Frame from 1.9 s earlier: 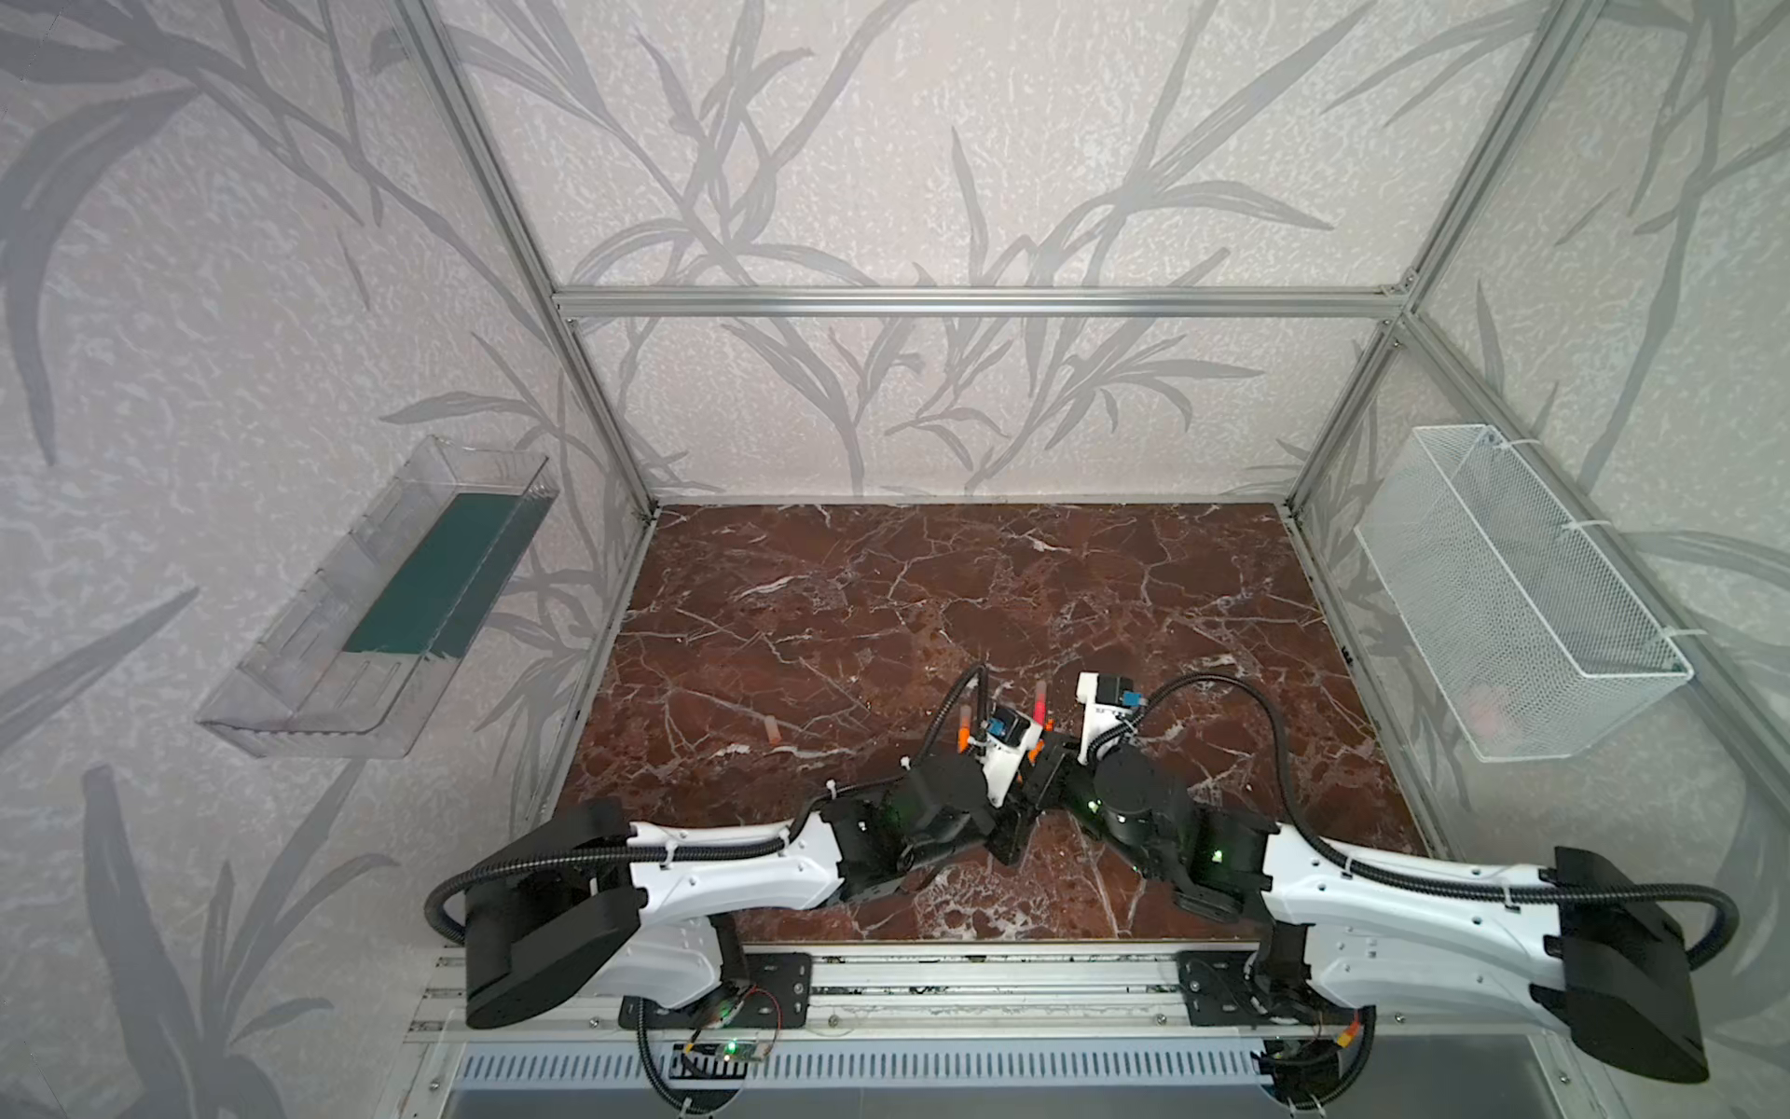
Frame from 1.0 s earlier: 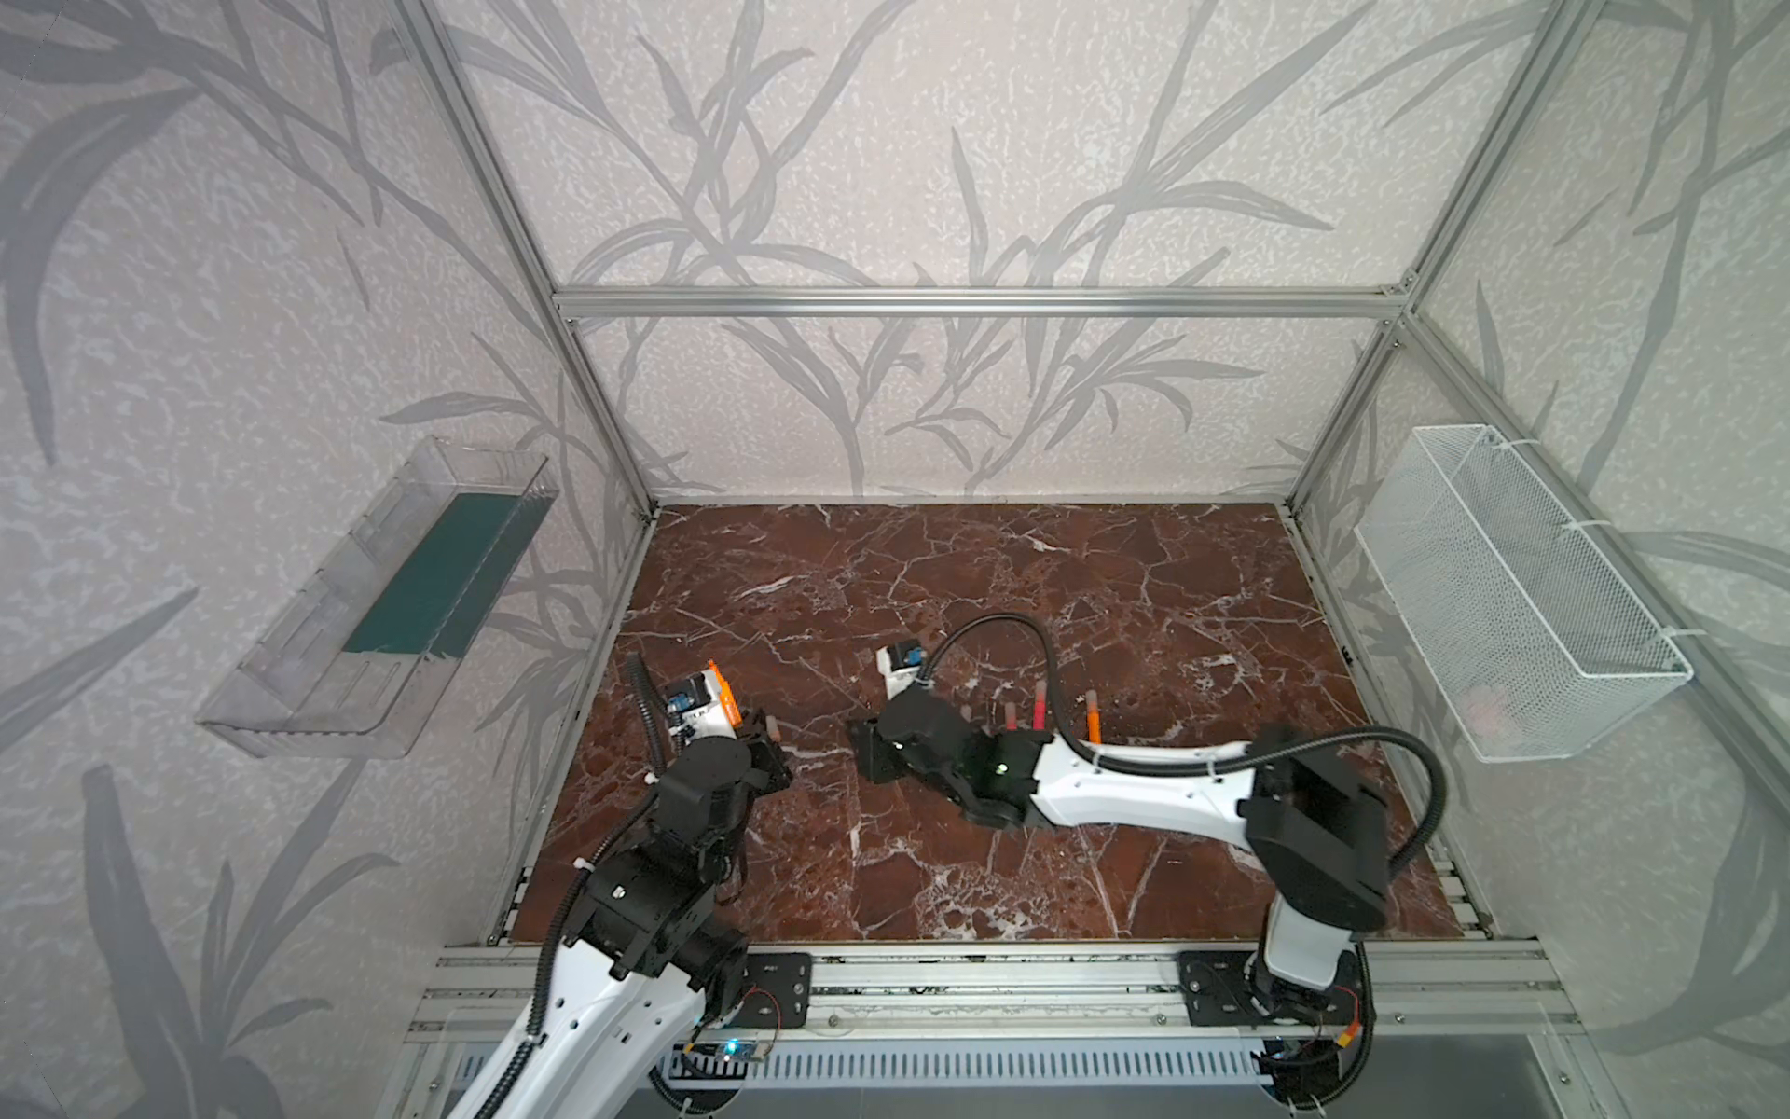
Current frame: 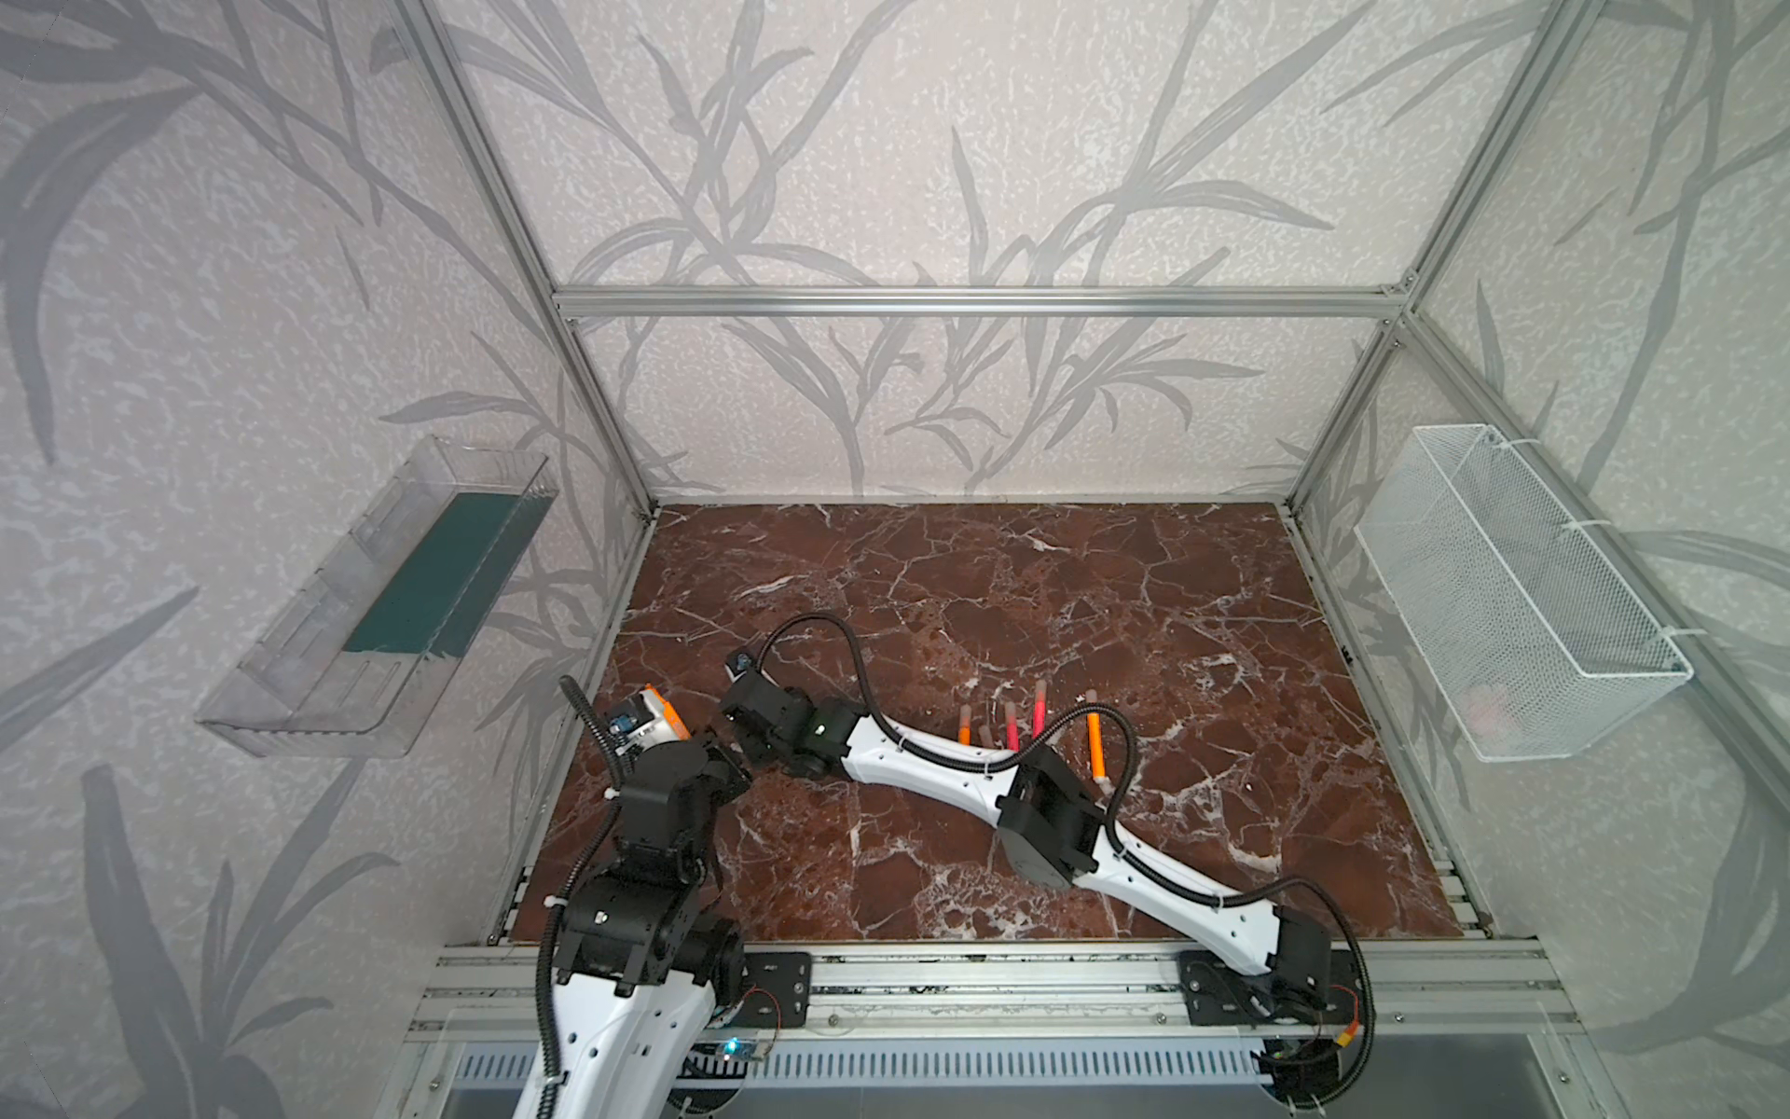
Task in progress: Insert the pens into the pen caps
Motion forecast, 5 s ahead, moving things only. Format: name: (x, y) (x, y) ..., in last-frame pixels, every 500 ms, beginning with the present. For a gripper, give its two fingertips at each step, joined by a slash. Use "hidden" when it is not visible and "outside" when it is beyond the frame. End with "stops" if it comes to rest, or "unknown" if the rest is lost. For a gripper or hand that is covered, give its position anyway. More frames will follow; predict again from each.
orange pen: (666, 713) (675, 713) (685, 713) (731, 707) (847, 702) (973, 736) (1018, 747) stops
robot's left gripper: (699, 740)/(707, 735) (700, 740)/(708, 735) (700, 740)/(708, 735) (757, 726)/(765, 723) (873, 737)/(881, 737) (990, 767)/(997, 770) (1034, 778)/(1042, 784) stops
robot's right gripper: (743, 726)/(770, 709) (756, 726)/(774, 715) (764, 727)/(772, 723) (848, 738)/(855, 733) (996, 693)/(1004, 691) (1083, 692)/(1089, 693) (1064, 692)/(1068, 692) (1044, 687)/(1048, 688) (1035, 675)/(1039, 676) (1026, 685)/(1030, 685) (1027, 695)/(1031, 695)

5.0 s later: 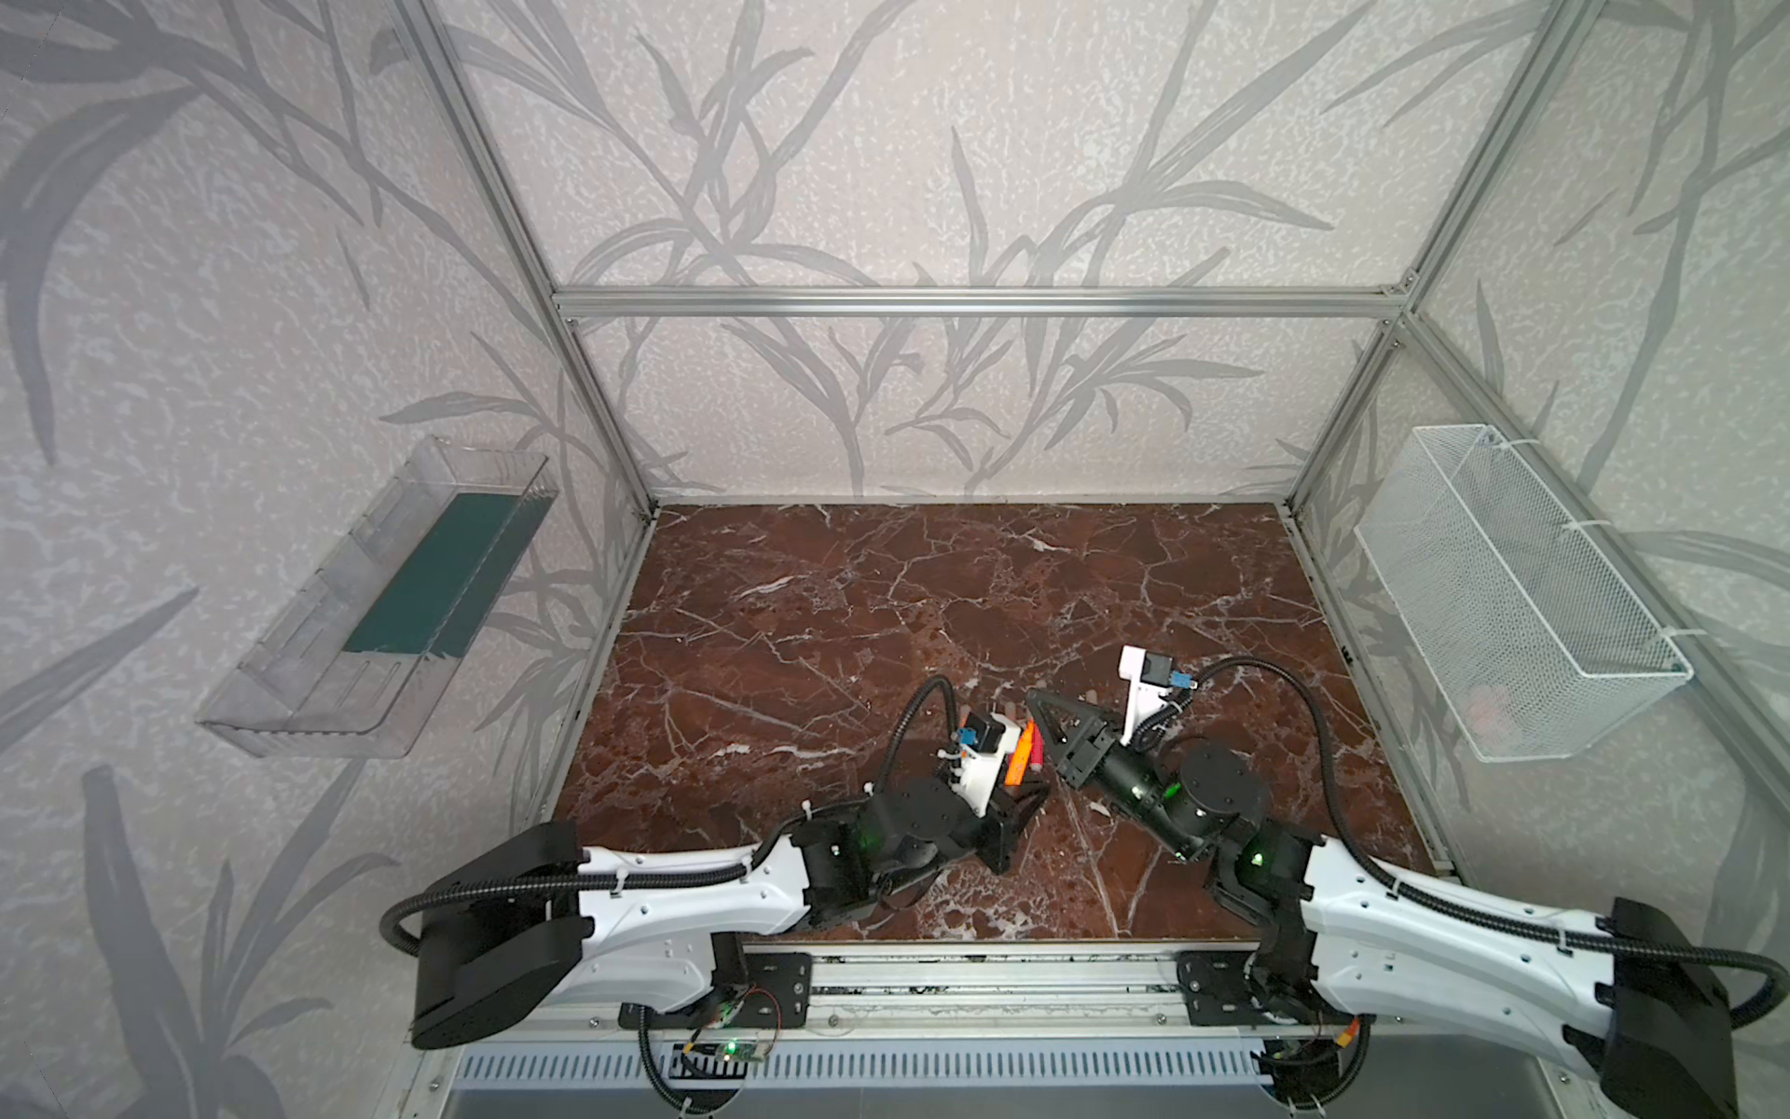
orange pen: (1021, 753) (1015, 747) (1001, 747) (989, 737) (982, 731) (1003, 741) (1015, 750) (1017, 750) (1018, 748) (1008, 739) (996, 736)
robot's left gripper: (1039, 778)/(1046, 783) (1038, 772)/(1045, 777) (1031, 777)/(1037, 782) (1018, 772)/(1024, 777) (1004, 761)/(1010, 766) (1019, 765)/(1026, 771) (1037, 781)/(1044, 788) (1039, 783)/(1045, 790) (1036, 777)/(1043, 784) (1008, 751)/(1015, 758) (998, 755)/(1003, 763)
robot's right gripper: (1027, 695)/(1031, 695) (1019, 697)/(1023, 696) (1010, 705)/(1013, 703) (993, 701)/(997, 700) (979, 742)/(995, 735) (1037, 716)/(1063, 705) (1015, 691)/(1042, 684) (1008, 689)/(1028, 684) (1003, 689)/(1009, 688) (996, 686)/(1002, 685) (982, 688)/(989, 686)

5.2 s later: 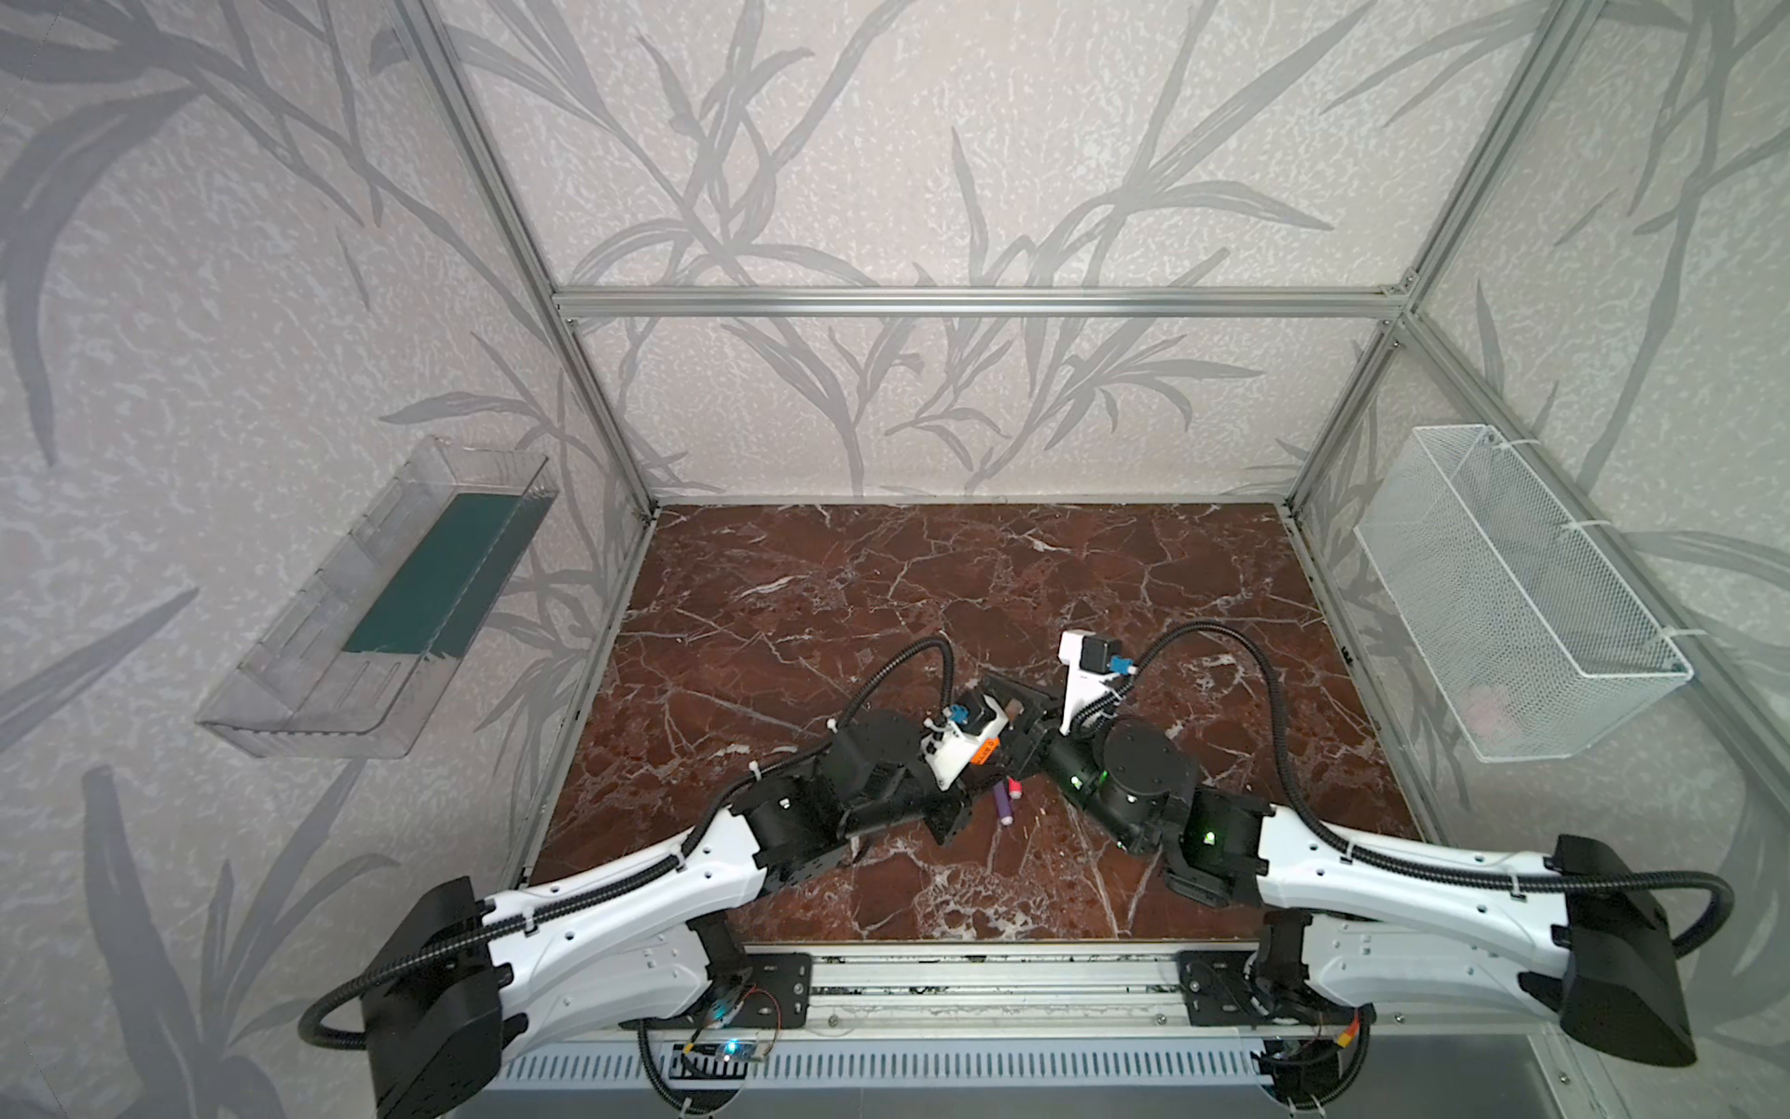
orange pen: (993, 739) (985, 744) (978, 749) (975, 755) (973, 734) (961, 684) (962, 687) (969, 700) (976, 714) (1024, 727) (1064, 765)
translucent pen cap: hidden hidden hidden hidden hidden (970, 654) (971, 655) (980, 665) (989, 676) (1037, 681) hidden
robot's left gripper: (995, 755)/(1001, 763) (987, 758)/(994, 766) (996, 777)/(1002, 785) (976, 768)/(981, 776) (992, 771)/(998, 779) (986, 706)/(992, 713) (986, 718)/(992, 725) (989, 731)/(995, 738) (991, 738)/(997, 745) (950, 721)/(987, 756) (847, 695)/(908, 707)
robot's right gripper: (979, 691)/(986, 689) (982, 698)/(988, 697) (982, 712)/(988, 710) (967, 705)/(973, 705) (975, 703)/(983, 702) (959, 745)/(980, 736) (990, 733)/(1018, 716) (948, 715)/(976, 700) (944, 704)/(951, 700) (1018, 689)/(1026, 689) (1056, 743)/(1065, 743)

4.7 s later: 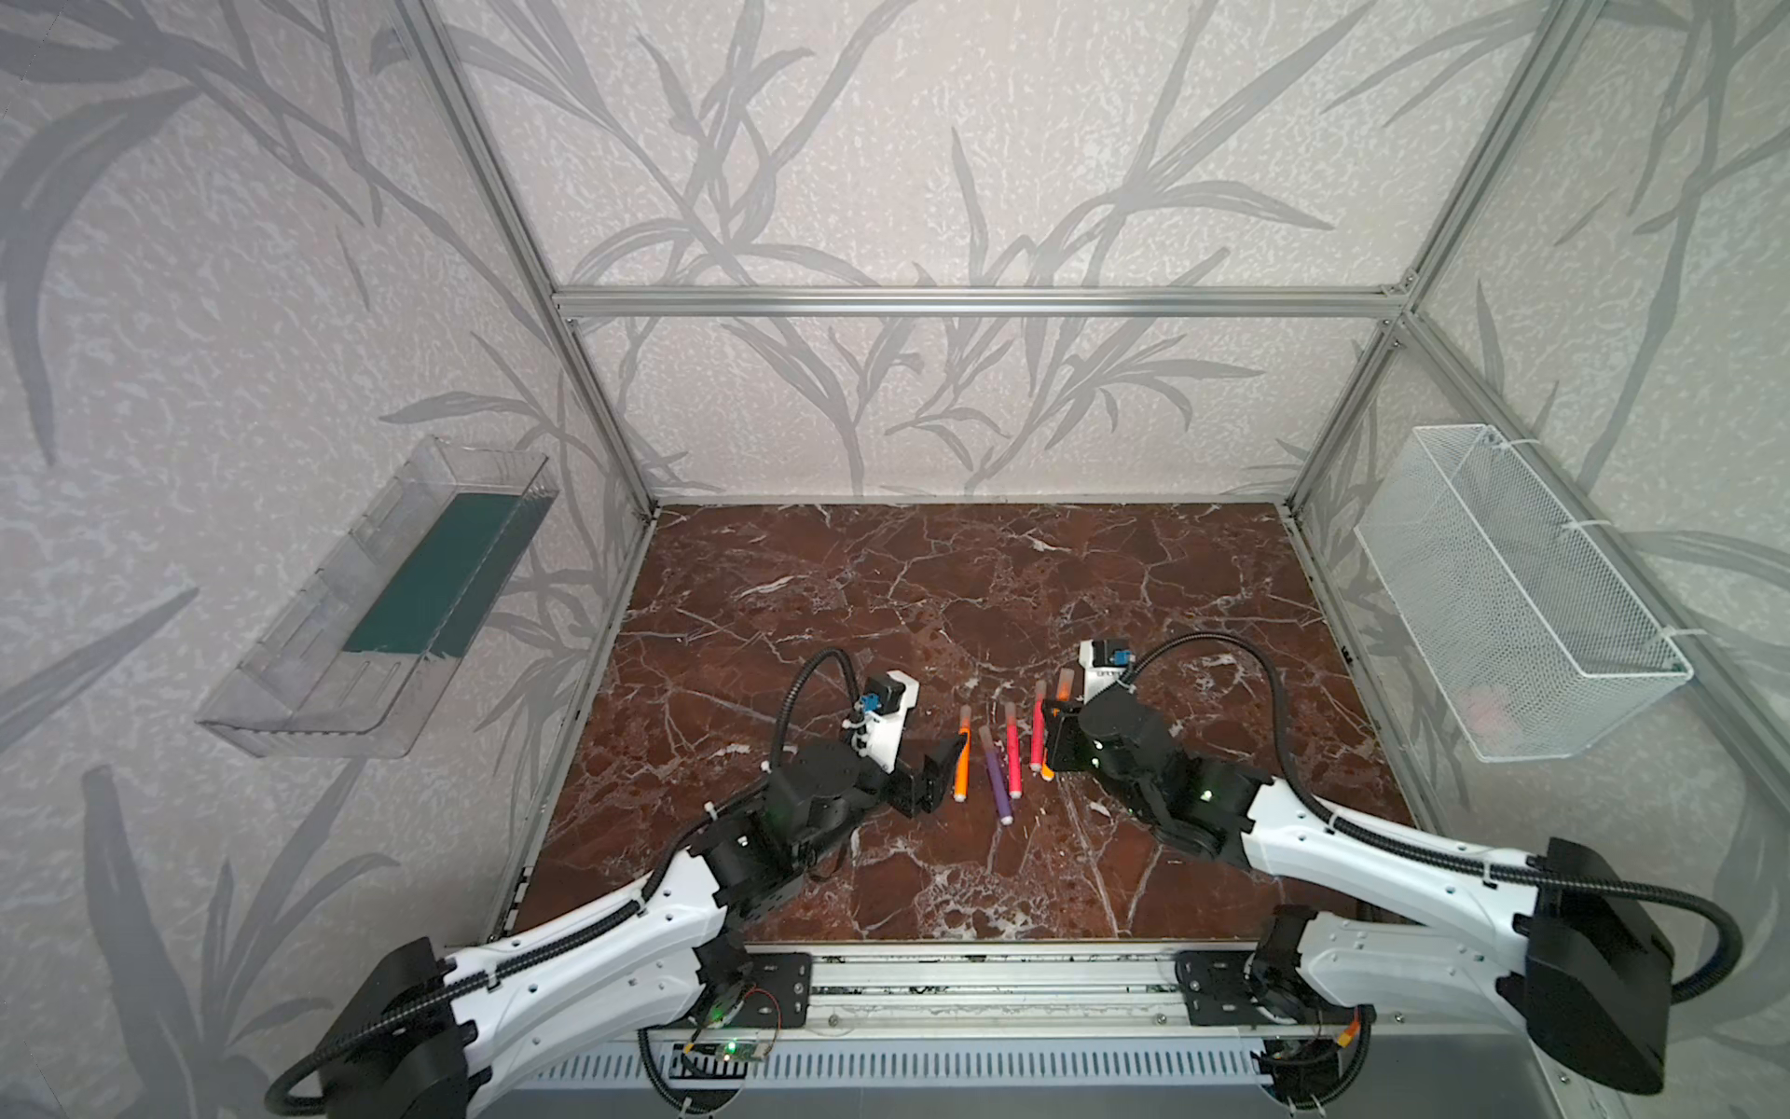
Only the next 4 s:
orange pen: (1054, 733) (1071, 786) stops
translucent pen cap: (1066, 683) hidden hidden hidden (1057, 739) stops
robot's left gripper: (914, 706)/(962, 735) (814, 690)/(881, 694) (775, 708)/(850, 701) (753, 686)/(830, 679) (658, 683)/(731, 650) (678, 679)/(746, 657) (693, 665)/(757, 649) (681, 663)/(747, 644) unknown
robot's right gripper: (1044, 703)/(1052, 703) (1065, 757)/(1073, 758) (1053, 754)/(1068, 755) (1075, 707)/(1126, 714) (1174, 674)/(1250, 681) (1186, 655)/(1259, 662) (1155, 651)/(1222, 648) (1152, 653)/(1219, 648) unknown

